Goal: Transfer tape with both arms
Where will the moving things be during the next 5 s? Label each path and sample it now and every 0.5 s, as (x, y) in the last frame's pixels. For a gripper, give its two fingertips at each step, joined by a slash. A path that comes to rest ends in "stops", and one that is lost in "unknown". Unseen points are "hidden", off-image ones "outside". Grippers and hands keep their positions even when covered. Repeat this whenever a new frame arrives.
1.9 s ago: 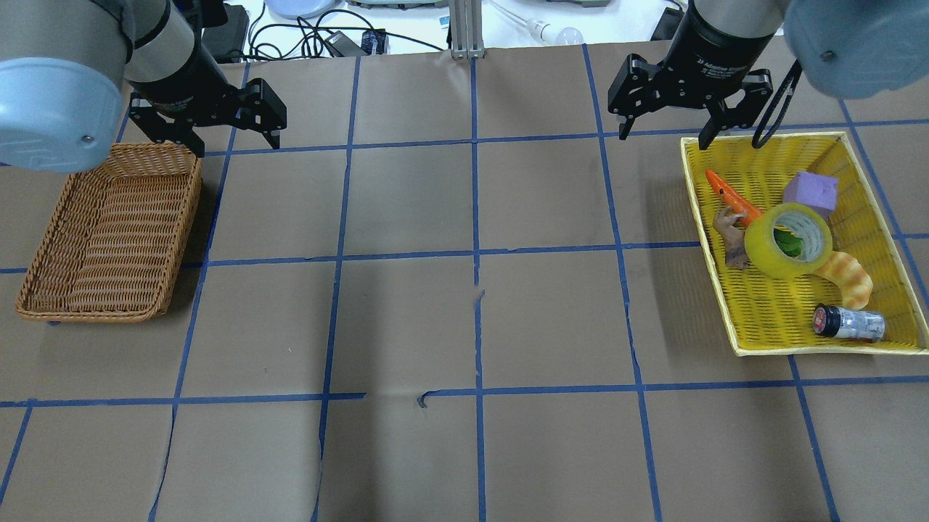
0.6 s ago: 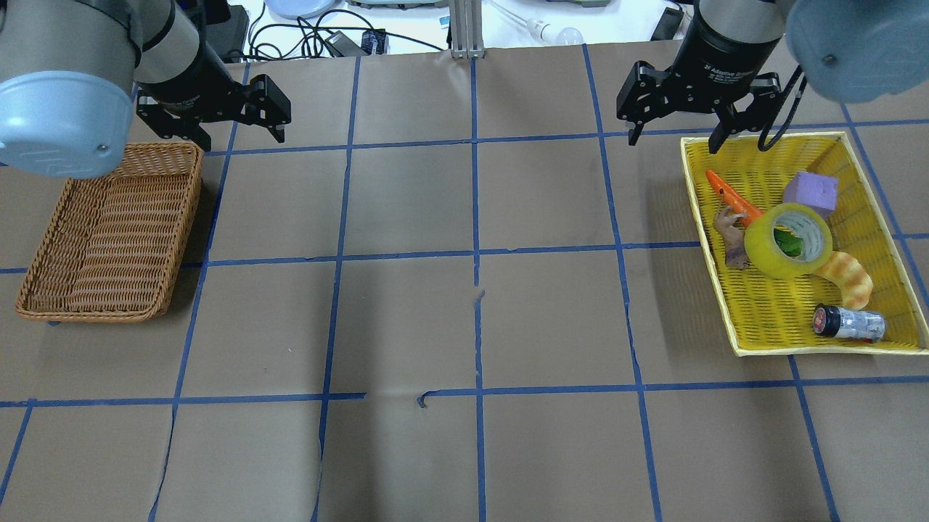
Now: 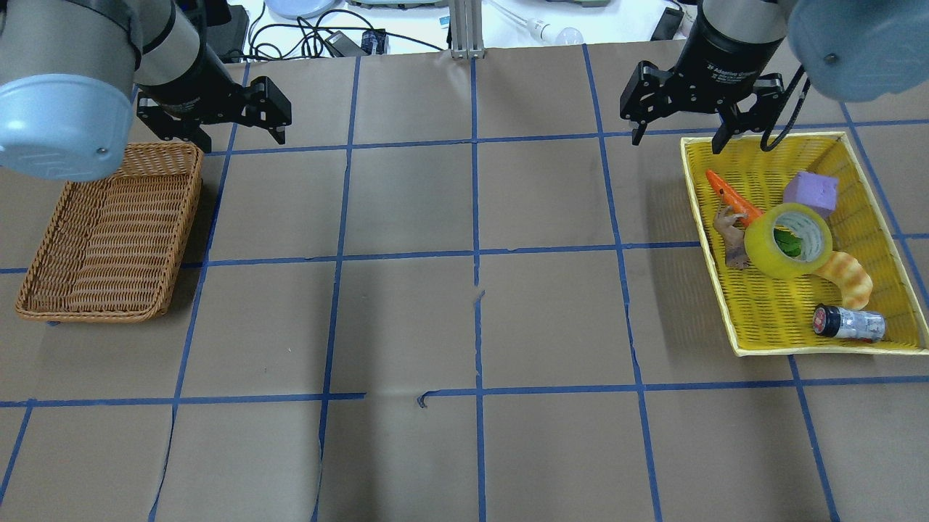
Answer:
yellow tape roll: (788, 241) (788, 241) (788, 241) (788, 241) (788, 241) (793, 241) (796, 227) (748, 203) (640, 216) (547, 258) (453, 300)
robot's left gripper: (212, 147)/(280, 138) (214, 153)/(282, 144) (215, 170)/(284, 160) (222, 177)/(293, 169) (222, 180)/(293, 172) (223, 179)/(293, 172) (224, 191)/(295, 183) (221, 210)/(294, 203) stops
robot's right gripper: (638, 140)/(711, 148) (650, 137)/(724, 147) (709, 140)/(778, 148) (762, 194)/(822, 210) (750, 214)/(805, 234) (747, 221)/(791, 238) (767, 216)/(780, 221) (720, 180)/(734, 185) (585, 194)/(597, 200) (476, 240)/(486, 248) (422, 279)/(432, 287)

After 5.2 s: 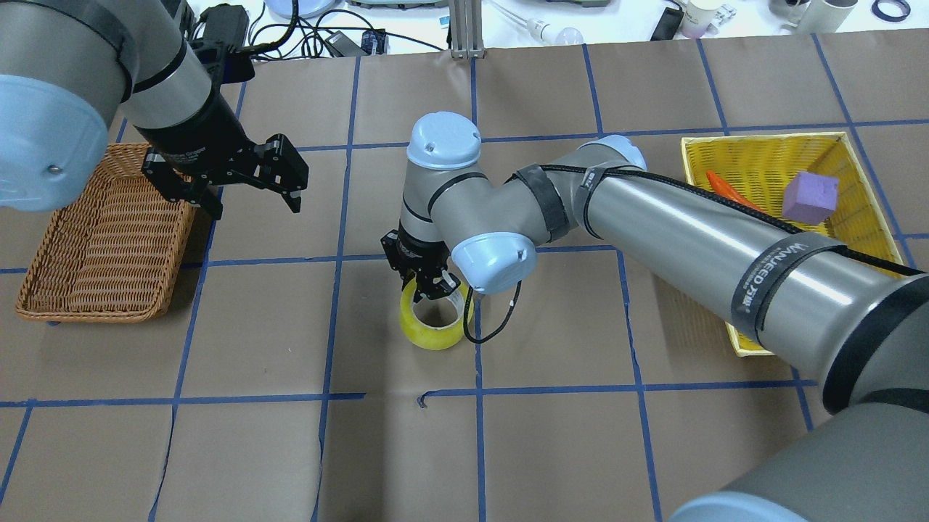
yellow tape roll: (434, 313) (422, 319) (422, 319) (422, 319) (422, 319) (422, 319) (422, 319) (409, 305) (389, 284) (290, 256) (187, 244)
robot's left gripper: (223, 213)/(295, 206) (225, 213)/(297, 206) (237, 220)/(306, 212) (287, 253)/(352, 246) (330, 291)/(387, 285) (353, 297)/(406, 294) (369, 320)/(418, 315) (391, 322)/(406, 320) (362, 293)/(374, 291) (263, 259)/(276, 258) (143, 243)/(155, 243)
robot's right gripper: (411, 288)/(421, 296) (397, 287)/(417, 303) (455, 213)/(502, 242) (569, 176)/(626, 192) (633, 155)/(695, 170) (645, 163)/(709, 174) (646, 154)/(712, 166) (652, 147)/(720, 158) (652, 142)/(720, 153) stops

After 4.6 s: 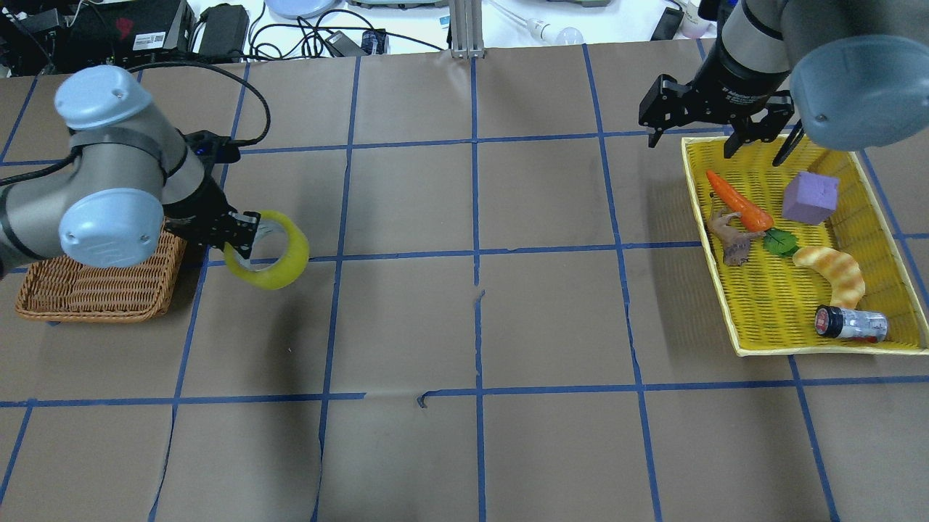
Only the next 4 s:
yellow tape roll: (266, 249) (163, 242) (115, 234) (121, 232) (129, 233) stops
robot's left gripper: (237, 254)/(250, 254) (120, 241)/(132, 243) (81, 227)/(93, 230) (91, 227)/(105, 230) (55, 201)/(108, 215) (87, 170)/(146, 176) (177, 191)/(239, 180) (232, 203)/(301, 198) (228, 207)/(299, 206)
robot's right gripper: (654, 141)/(723, 152) (655, 142)/(724, 151) (655, 143)/(724, 152) (655, 142)/(725, 151) (656, 142)/(726, 151) (661, 150)/(732, 154) (663, 170)/(737, 170) stops

